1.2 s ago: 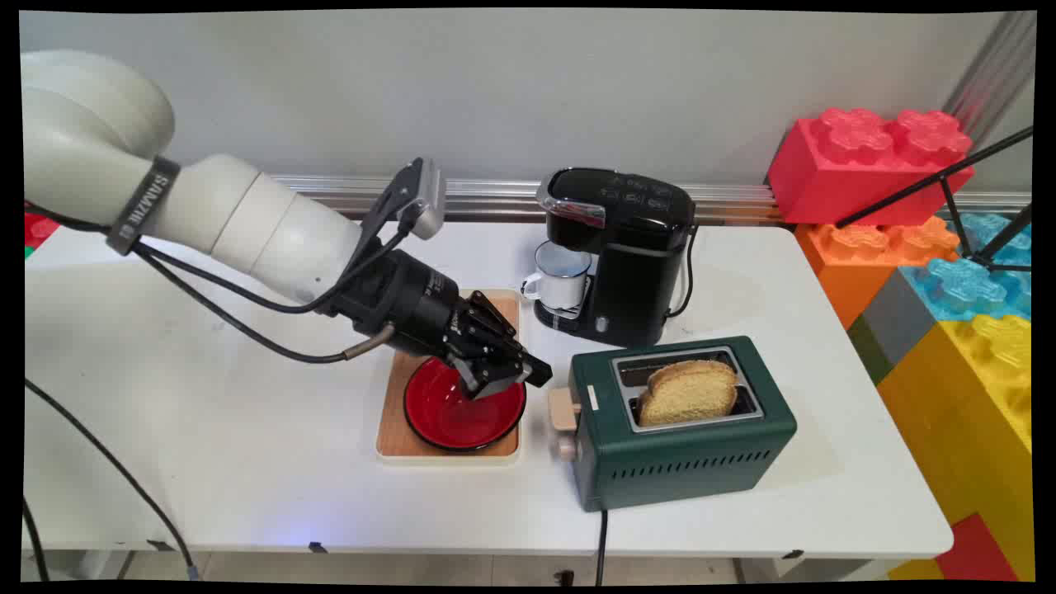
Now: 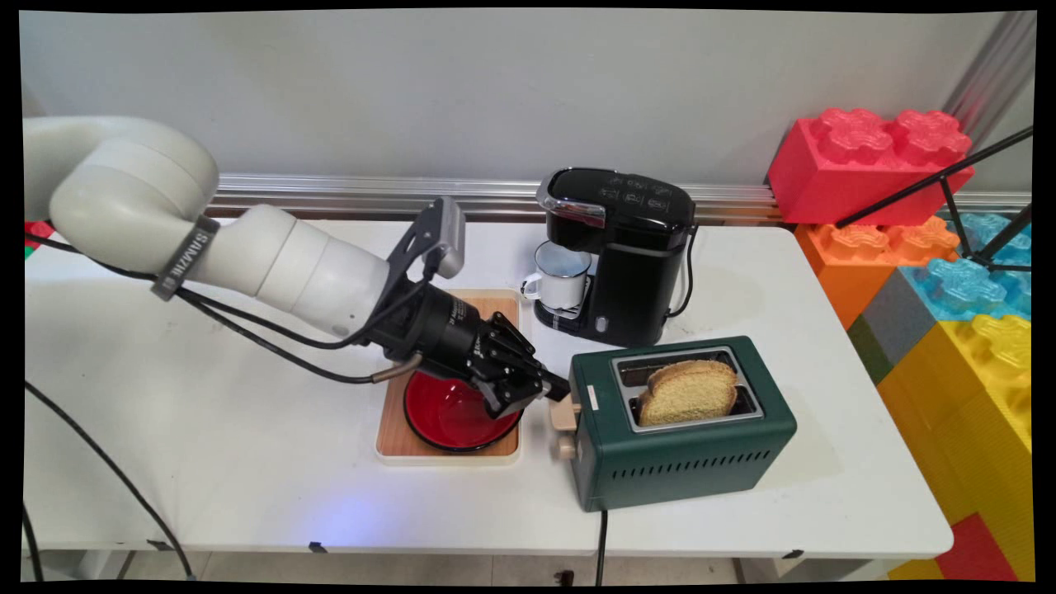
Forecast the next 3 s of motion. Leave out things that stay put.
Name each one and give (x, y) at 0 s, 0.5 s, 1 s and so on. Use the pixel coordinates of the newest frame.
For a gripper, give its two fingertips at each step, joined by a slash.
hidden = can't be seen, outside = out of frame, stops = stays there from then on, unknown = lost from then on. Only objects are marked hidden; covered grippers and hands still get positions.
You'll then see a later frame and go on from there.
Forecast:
beige toaster lever: (563, 409) (563, 411) (564, 416) (563, 423) (562, 427) stops
black robot gripper: (563, 396)/(568, 386) (566, 400)/(571, 390) (567, 406)/(571, 397) (564, 415)/(569, 405) (562, 419)/(567, 409) stops

